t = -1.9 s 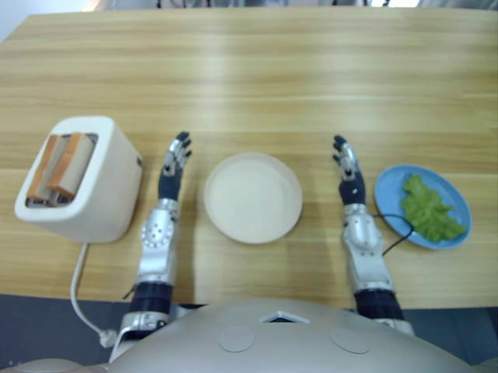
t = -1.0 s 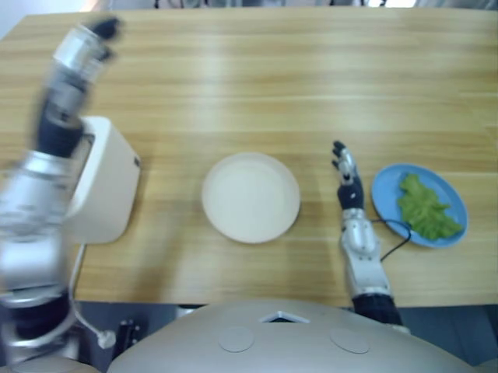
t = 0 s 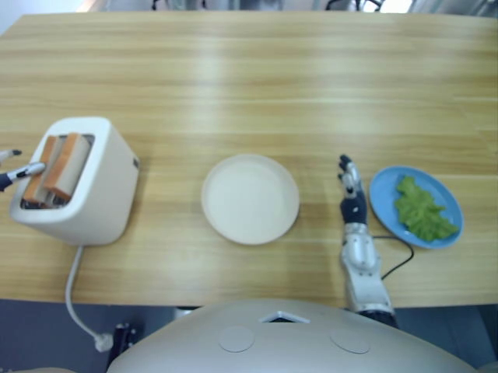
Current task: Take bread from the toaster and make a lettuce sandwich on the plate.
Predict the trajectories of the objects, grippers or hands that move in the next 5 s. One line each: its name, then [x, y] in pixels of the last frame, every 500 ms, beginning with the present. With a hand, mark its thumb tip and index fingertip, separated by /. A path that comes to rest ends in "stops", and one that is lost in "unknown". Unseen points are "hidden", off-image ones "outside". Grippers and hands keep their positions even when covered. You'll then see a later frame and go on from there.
left robot hand: [44, 166]/[20, 152] [47, 177]/[21, 161] [50, 188]/[22, 169] [51, 197]/[22, 175] [25, 160]/[6, 138] [47, 134]/[44, 123] [37, 132]/[11, 121] [35, 153]/[3, 136] [37, 178]/[7, 155] [36, 182]/[5, 157] [34, 183]/[13, 152]
right robot hand: [349, 185]/[343, 156] [352, 185]/[346, 156] [354, 186]/[348, 156] [357, 187]/[351, 158] [356, 188]/[350, 159] [353, 189]/[348, 161] [352, 191]/[347, 163] stops

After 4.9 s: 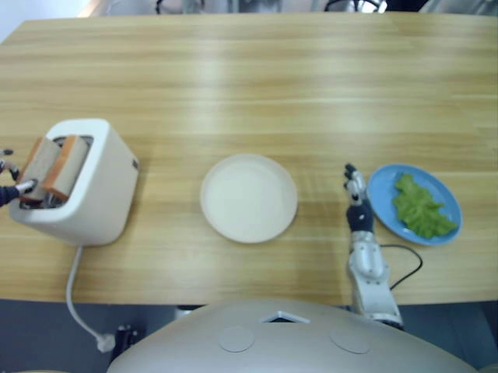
white bread slice: [42, 174] [37, 170] [38, 163] [36, 148] [43, 117] [141, 151] [239, 185] [254, 195] [250, 197] stops
white bread slice: [69, 171] [64, 171] [69, 169] [72, 168] [70, 168] [71, 168] [72, 169] [72, 169] [72, 169] [79, 165] [79, 168]
green lettuce leaf: [420, 208] [421, 208] [422, 210] [423, 211] [424, 211] [426, 211] [428, 211] [428, 211] [429, 211] [434, 217] [433, 213]
blue plate: [414, 204] [414, 204] [416, 207] [417, 208] [417, 208] [420, 207] [422, 207] [422, 207] [424, 208] stops
white toaster: [76, 183] [74, 183] [77, 181] [79, 180] [79, 180] [79, 180] [80, 180] [80, 180] [80, 180] [85, 177] [85, 179]
left robot hand: [35, 183]/[13, 152] [30, 180]/[13, 149] [28, 163]/[13, 145] [26, 150]/[13, 141] outside outside [227, 165]/[225, 157] [245, 172]/[242, 161] [237, 160]/[233, 123] [226, 166]/[219, 117] [211, 180]/[200, 135]
right robot hand: [354, 193]/[349, 165] [354, 194]/[349, 166] [354, 195]/[349, 167] [355, 196]/[349, 169] [354, 195]/[349, 168] [353, 194]/[347, 167] [351, 192]/[345, 166] [352, 193]/[346, 166] [366, 185]/[353, 144] [422, 171]/[439, 110] [432, 232]/[456, 191]

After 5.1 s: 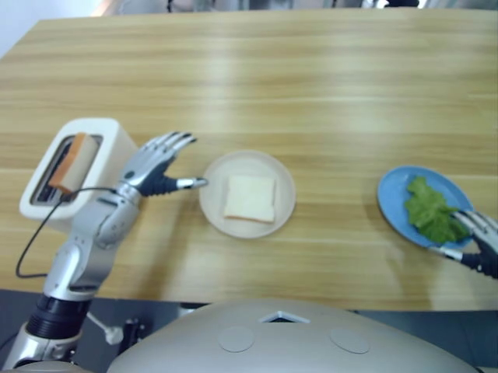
green lettuce leaf: [433, 212] [427, 206] [428, 206] [428, 207] [430, 208] [427, 211] [440, 218] [439, 185] [311, 168] [255, 178] [249, 185]
blue plate: [426, 208] [423, 204] [423, 204] [423, 204] [424, 205] [422, 204] [430, 221] stops
left robot hand: [208, 182]/[196, 139] [190, 198]/[177, 161] [189, 199]/[177, 162] [188, 200]/[176, 164] [188, 202]/[175, 167] [187, 204]/[175, 169] [187, 205]/[174, 171] [187, 205]/[174, 172] [189, 203]/[176, 170] stops
right robot hand: [430, 249]/[453, 214] [415, 240]/[437, 205] [419, 217]/[441, 181] [412, 228]/[432, 193] [415, 235]/[433, 202] [417, 227]/[428, 200] [433, 229]/[437, 207] [432, 198]/[433, 172] [312, 180]/[304, 160] [255, 186]/[246, 172] [250, 195]/[241, 182]

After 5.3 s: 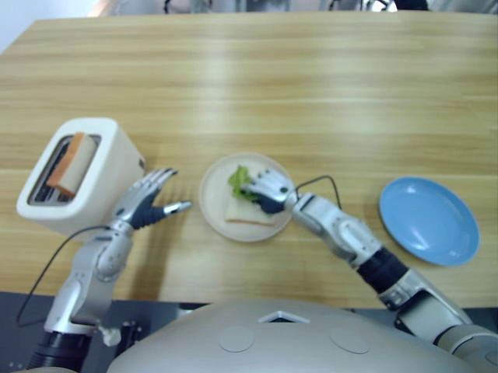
white bread slice: [251, 202] [254, 207] [256, 209] stops
white bread slice: [76, 168] [77, 168] [78, 168] [78, 168] [76, 168] [72, 167] [70, 165] [66, 160] [65, 126] [86, 62] [173, 121]
green lettuce leaf: [249, 187] [252, 198] [254, 205] [257, 206] [256, 206] [256, 207] [257, 206] stops
beige plate: [247, 197] [249, 202] [252, 204] [255, 204] stops
left robot hand: [191, 204]/[178, 172] [190, 203]/[177, 171] [188, 202]/[174, 169] [150, 159]/[135, 104] [85, 127]/[67, 60] [67, 176]/[49, 139] [66, 183]/[51, 145] [58, 176]/[47, 140] [40, 119]/[25, 102] [24, 27]/[21, 35] [132, 92]/[128, 95]
right robot hand: [252, 200]/[241, 187] [254, 218]/[246, 193] [260, 212]/[256, 173] [294, 175]/[288, 138] [340, 173]/[337, 143] [362, 187]/[366, 158] [361, 192]/[366, 162] [358, 194]/[365, 164] [356, 194]/[364, 164] [352, 195]/[362, 165] [350, 195]/[360, 165]

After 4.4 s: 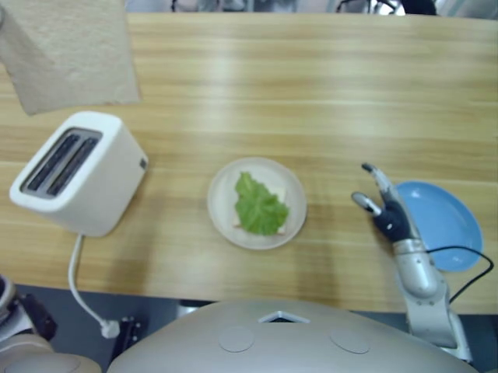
white bread slice: [260, 210] [260, 210] [260, 210] [261, 210] [260, 210] [259, 209] [257, 210] [254, 213] [251, 220] stops
white bread slice: [68, 51] [155, 109] [243, 168] [260, 188] [260, 205] [260, 199] [258, 199] [256, 205] [252, 216] stops
beige plate: [257, 204] [257, 204] [257, 204] [258, 204] [258, 204] [257, 204] [255, 204] [252, 206] [249, 213] stops
left robot hand: [2, 14]/[0, 23] [110, 79]/[107, 83] [218, 143]/[214, 142] [241, 166]/[237, 164] [244, 183]/[238, 178] [245, 178]/[239, 173] [243, 178]/[237, 171] [243, 184]/[238, 176] [201, 113]/[189, 89] [173, 124]/[177, 99] [163, 181]/[176, 165]
right robot hand: [352, 195]/[363, 165] [351, 195]/[361, 165] [349, 194]/[359, 165] [327, 204]/[337, 167] [277, 230]/[282, 178] [239, 265]/[236, 208] [248, 256]/[244, 203] [252, 252]/[246, 203] [255, 264]/[245, 215] [305, 225]/[290, 164] [335, 224]/[320, 176]

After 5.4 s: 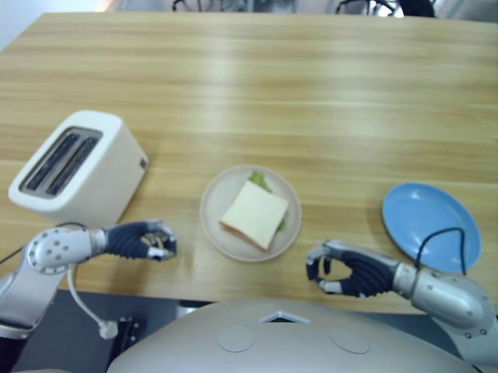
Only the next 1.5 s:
white bread slice: [254, 218] [254, 218] [249, 167] [251, 161]
white bread slice: [254, 214] [254, 214] [249, 163] [251, 157]
green lettuce leaf: [258, 205] [258, 205] [253, 157] [255, 151]
beige plate: [251, 214] [251, 214] [247, 163] [249, 157]
left robot hand: [167, 254]/[174, 247] [195, 281]/[204, 272] [231, 206]/[237, 198] [231, 150]/[236, 138]
right robot hand: [321, 286]/[311, 278] [289, 294]/[281, 288] [272, 209]/[267, 204] [287, 164]/[289, 147]

